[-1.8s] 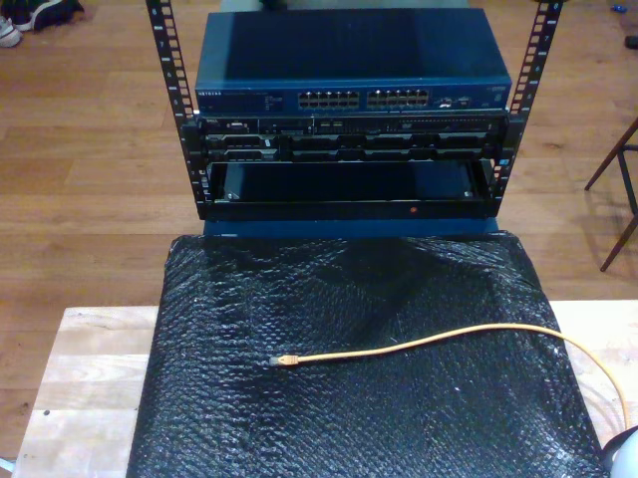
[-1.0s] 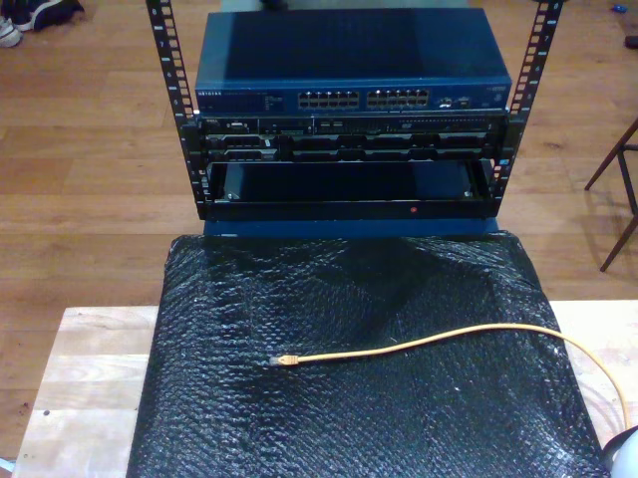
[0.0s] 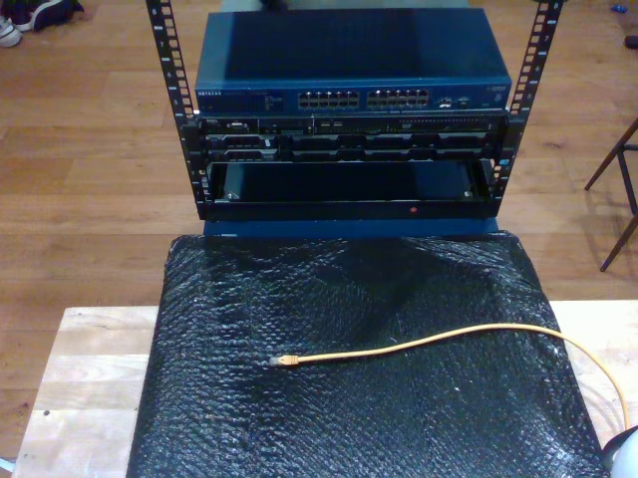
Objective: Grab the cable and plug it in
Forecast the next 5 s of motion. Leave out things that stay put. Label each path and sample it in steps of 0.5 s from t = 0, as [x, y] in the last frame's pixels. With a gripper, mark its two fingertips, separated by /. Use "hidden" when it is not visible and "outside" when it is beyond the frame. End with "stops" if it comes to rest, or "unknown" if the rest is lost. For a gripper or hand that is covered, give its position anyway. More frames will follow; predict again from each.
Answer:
robot's right gripper: outside outside outside outside outside outside outside outside outside outside [612, 316]/[605, 250]

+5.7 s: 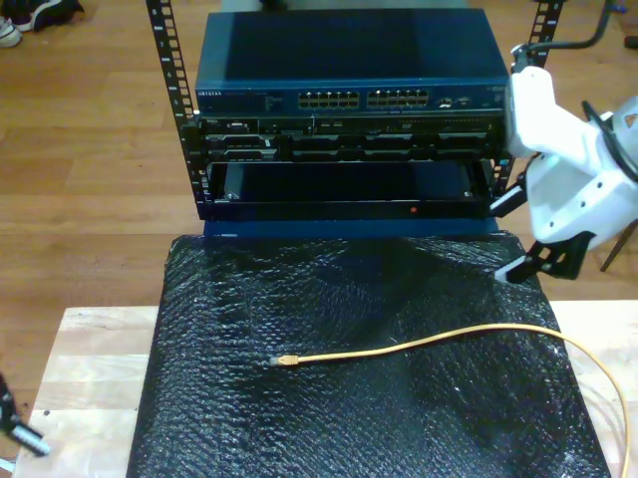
robot's left gripper: [30, 460]/outside [77, 424]/outside [111, 401]/[82, 472] [111, 406]/[88, 473] [110, 407]/[89, 473] [112, 411]/[91, 476] stops
robot's right gripper: [514, 277]/[510, 215] [434, 292]/[425, 230] [346, 316]/[338, 257] [311, 361]/[304, 307] [302, 369]/[296, 319] [301, 378]/[295, 332] [315, 367]/[310, 325] [306, 372]/[299, 330] [306, 370]/[301, 335] [306, 370]/[302, 342] [304, 360]/[303, 348]

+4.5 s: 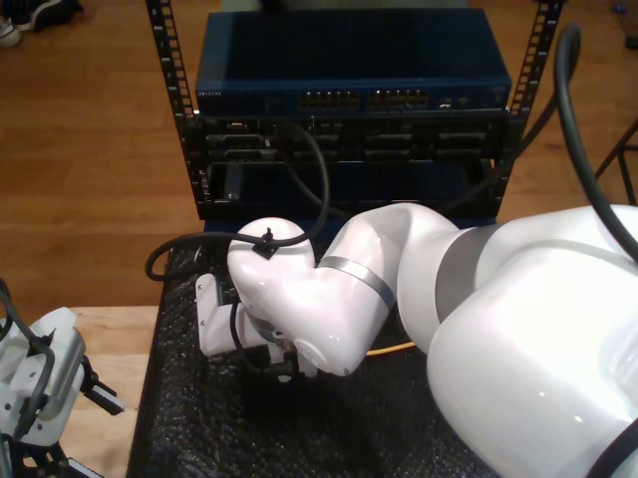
yellow ethernet cable: [477, 329] [477, 327] [484, 314] [512, 304] [523, 318] [526, 333] [520, 337] [512, 337] [506, 331] stops
robot's left gripper: [113, 412]/[92, 476] [114, 413]/outside [113, 411]/[92, 476] [150, 348]/[130, 412] [271, 300]/[252, 361] [324, 264]/[312, 326] [336, 238]/[329, 298] [340, 240]/[332, 301] [342, 246]/[335, 296] [342, 250]/[337, 292] [343, 257]/[339, 288]
robot's right gripper: [306, 370]/[302, 342] [304, 360]/[303, 348] [302, 332]/[301, 323] [357, 278]/[357, 269] [419, 280]/[419, 271] [409, 295]/[409, 285] [392, 299]/[392, 289] [383, 289]/[383, 280] [375, 275]/[375, 265] stops

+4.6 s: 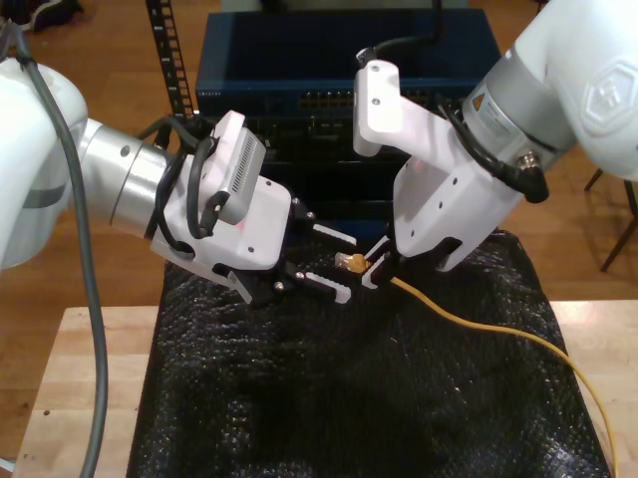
yellow ethernet cable: [506, 331] [506, 331] [506, 330] [506, 329] [510, 333] [498, 331] [490, 320] [480, 290] [476, 287] [471, 284] [469, 278]
robot's left gripper: [342, 251]/[337, 292] [343, 256]/[340, 286] [346, 263]/[344, 282] [346, 267]/[345, 277] [351, 259]/[351, 267] [355, 251]/[354, 257] [347, 236]/[345, 240] [329, 202]/[324, 204] [309, 181]/[303, 182] [293, 172]/[285, 173] [292, 173]/[284, 174]
robot's right gripper: [377, 278]/[377, 269] [377, 277]/[377, 268] [377, 277]/[377, 268] [377, 278]/[377, 268] [389, 291]/[384, 228] [405, 246]/[394, 160] [422, 248]/[403, 150] [398, 220]/[384, 116] [353, 214]/[336, 108] [345, 197]/[333, 112] [319, 191]/[308, 123]

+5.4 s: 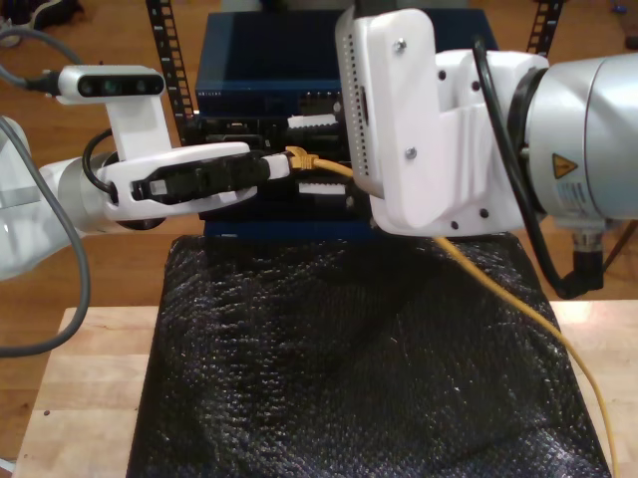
yellow ethernet cable: [471, 269] [470, 270] [469, 271] [469, 268] [471, 266] [478, 254] [477, 249] [506, 237] [557, 234] [563, 251] [569, 269]
robot's left gripper: [290, 173]/[281, 175] [289, 173]/[280, 174] [286, 171]/[277, 172] [287, 171]/[278, 172] [287, 172]/[278, 173] [286, 173]/[262, 176] [295, 157]/[224, 168] [167, 121]/[132, 131] [95, 229]/[77, 259] [24, 350]/outside outside
robot's right gripper: [317, 181]/[309, 127] [313, 174]/[307, 133] [308, 182]/[302, 144] [312, 175]/[306, 138] [311, 176]/[306, 144] [308, 168]/[306, 154] [308, 154]/[307, 140] [356, 120]/[357, 107] [462, 162]/[464, 153] [502, 218]/[503, 210] [511, 265]/[511, 257]

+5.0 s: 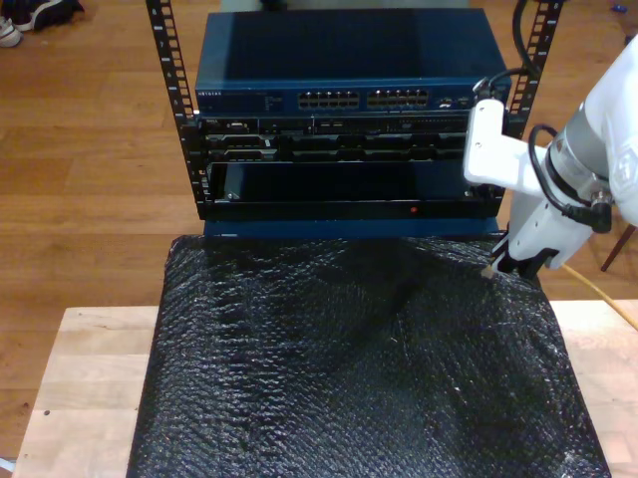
yellow ethernet cable: [569, 269] [568, 280] [567, 285] [563, 264] [551, 255] [542, 283] [539, 293] [538, 300] [538, 302] [532, 290] [530, 287]
robot's right gripper: [511, 265]/[511, 257] [512, 278]/[512, 270] [511, 286]/[512, 278] [498, 240]/[499, 232] [463, 179]/[464, 171] [429, 208]/[430, 200] [413, 196]/[414, 188] [413, 209]/[413, 201] [409, 191]/[409, 183] [395, 171]/[395, 163] [398, 151]/[398, 143]

